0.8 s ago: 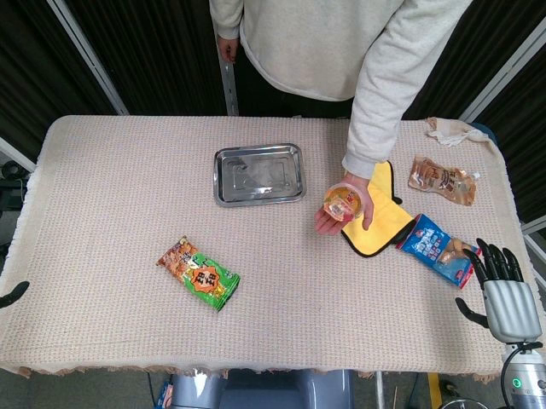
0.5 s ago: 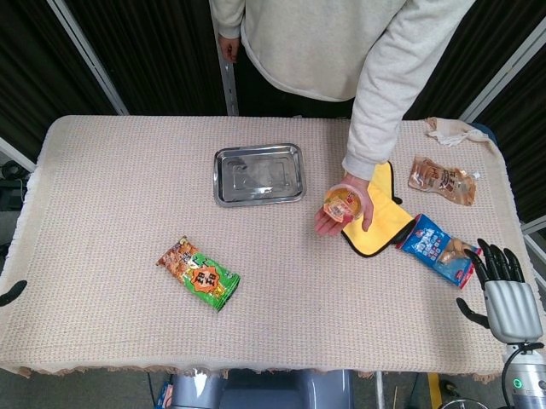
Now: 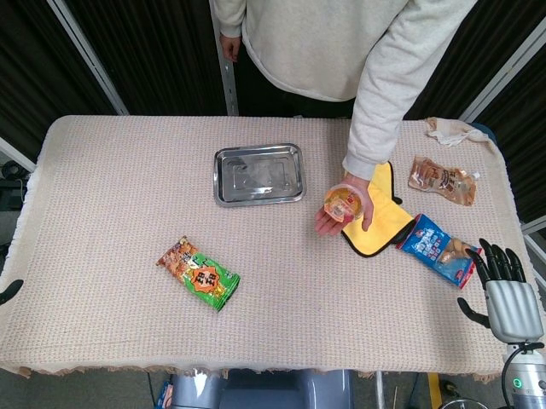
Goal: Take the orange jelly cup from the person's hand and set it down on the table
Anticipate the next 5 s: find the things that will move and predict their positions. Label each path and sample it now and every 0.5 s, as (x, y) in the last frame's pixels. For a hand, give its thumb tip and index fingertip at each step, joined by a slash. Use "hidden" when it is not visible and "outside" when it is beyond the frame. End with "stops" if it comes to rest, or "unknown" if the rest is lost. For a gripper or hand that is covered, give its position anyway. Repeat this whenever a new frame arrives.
orange jelly cup: (344, 204) (346, 204) (349, 205) (350, 206) (349, 209) (349, 209) (356, 207) (398, 244) (389, 276) (390, 284) (390, 290)
right robot hand: (459, 298)/(467, 249) (432, 279)/(439, 227) (388, 249)/(390, 196) (345, 237)/(342, 183) (333, 232)/(329, 190) (333, 223)/(333, 197) (336, 219)/(339, 198) (381, 253)/(384, 233) (374, 286)/(375, 268) (399, 284)/(399, 248) (419, 283)/(418, 231)
human hand on the left: (235, 59)/(230, 61) (236, 58)/(231, 61) (237, 57)/(232, 60) (239, 57)/(233, 59) (239, 57)/(234, 59) (240, 56)/(235, 59) (241, 56)/(235, 59) (242, 55)/(238, 58) stops
human hand on the right: (364, 230)/(331, 234) (365, 230)/(333, 236) (367, 231)/(336, 237) (367, 232)/(337, 238) (367, 234)/(336, 241) (366, 234)/(334, 242) (365, 232)/(331, 239) (366, 225)/(332, 233) (372, 220)/(338, 228) (374, 217)/(339, 224) (376, 214)/(340, 222)

